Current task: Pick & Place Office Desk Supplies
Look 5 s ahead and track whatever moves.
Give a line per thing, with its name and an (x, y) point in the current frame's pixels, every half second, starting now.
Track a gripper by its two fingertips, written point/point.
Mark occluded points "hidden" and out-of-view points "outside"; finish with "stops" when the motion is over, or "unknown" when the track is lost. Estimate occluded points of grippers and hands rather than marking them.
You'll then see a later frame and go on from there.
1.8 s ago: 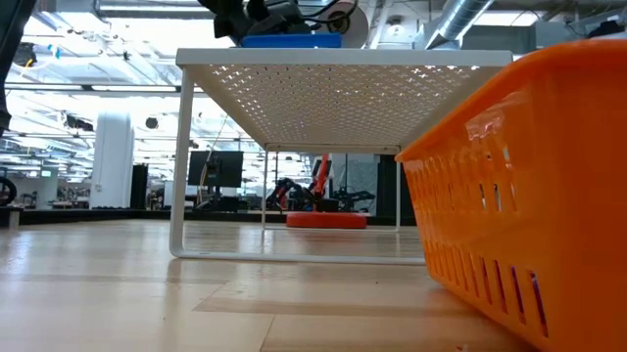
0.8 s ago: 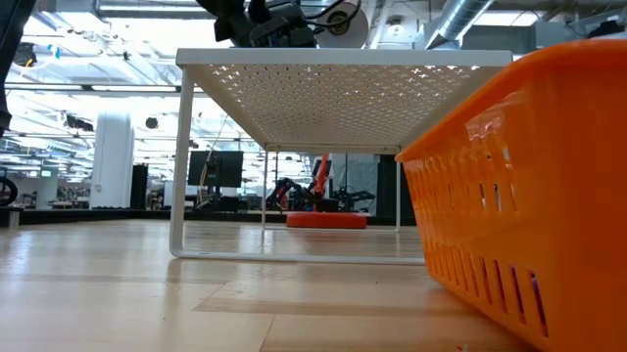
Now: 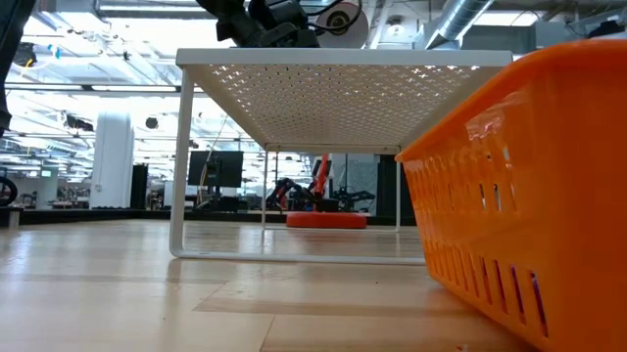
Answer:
robot's left gripper: (311, 114)/(311, 108) (312, 114)/(312, 109) (311, 107)/(311, 101) (297, 45)/(296, 37) outside outside outside outside outside stops
robot's right gripper: outside outside outside outside (504, 23)/(508, 30) (510, 107)/(521, 107) (505, 146)/(515, 146) (537, 176)/(548, 174) (554, 195)/(565, 194) (555, 201)/(567, 201) (548, 191)/(560, 192)

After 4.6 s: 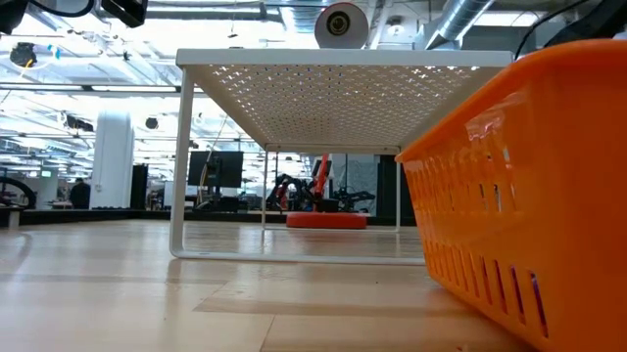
teal plastic bin: hidden hidden hidden hidden hidden hidden hidden (436, 46) (414, 23) (421, 36) (414, 58)
robot's right gripper: (554, 199)/(565, 198) (549, 195)/(561, 195) (539, 205)/(555, 206) (544, 208)/(547, 208) (538, 186)/(538, 186) (531, 135)/(531, 135) (514, 104)/(514, 104) (448, 56)/(448, 56) (441, 32)/(441, 32) (454, 56)/(454, 56) (446, 76)/(446, 76)

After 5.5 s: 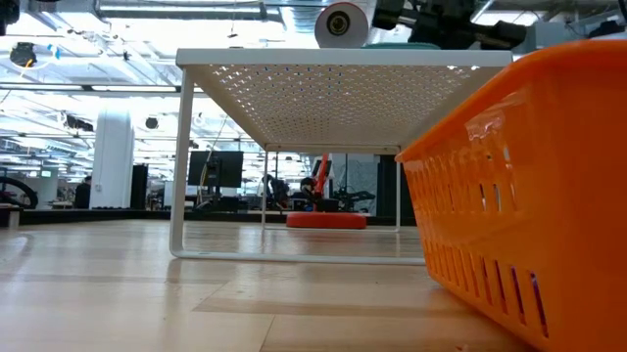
robot's right gripper: (425, 91)/(425, 91) (421, 91)/(421, 91) (422, 94)/(422, 94) (418, 95)/(423, 96) (413, 93)/(418, 94) (421, 91)/(426, 93) (413, 81)/(418, 83) (418, 75)/(423, 77) outside outside outside

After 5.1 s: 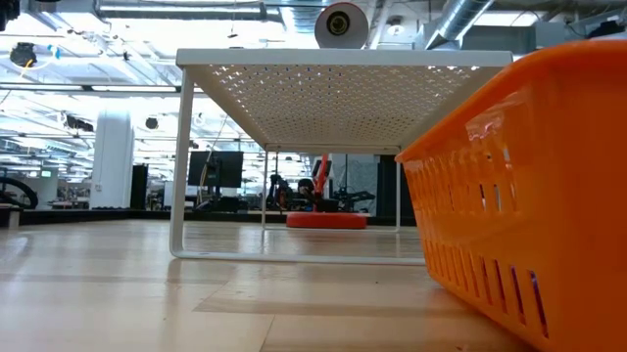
orange slotted basket: (531, 194) (531, 194) (531, 194) (531, 194) (531, 194) (531, 194) (527, 192) (517, 159) (509, 127) hidden hidden

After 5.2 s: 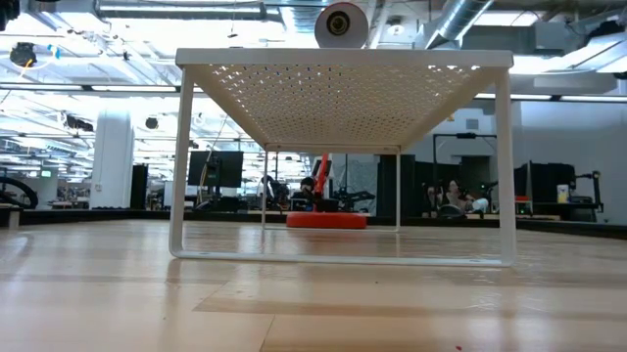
orange slotted basket: hidden (392, 0) (368, 16) (356, 14) (346, 18) (355, 15) (356, 13) (355, 16) (354, 18) stops

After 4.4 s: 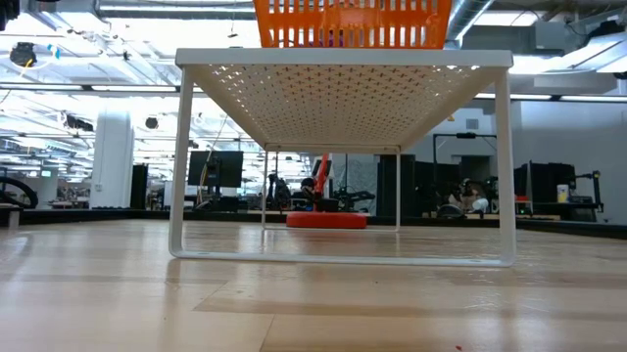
robot's left gripper: outside outside outside outside (173, 28)/(167, 19) (155, 61)/(144, 50) (152, 63)/(141, 54) (172, 90)/(168, 82) (174, 106)/(171, 99) (175, 118)/(172, 112) (175, 120)/(172, 114)
robot's right gripper: outside outside outside outside outside outside outside outside outside outside/(387, 4) (489, 69)/(479, 74)

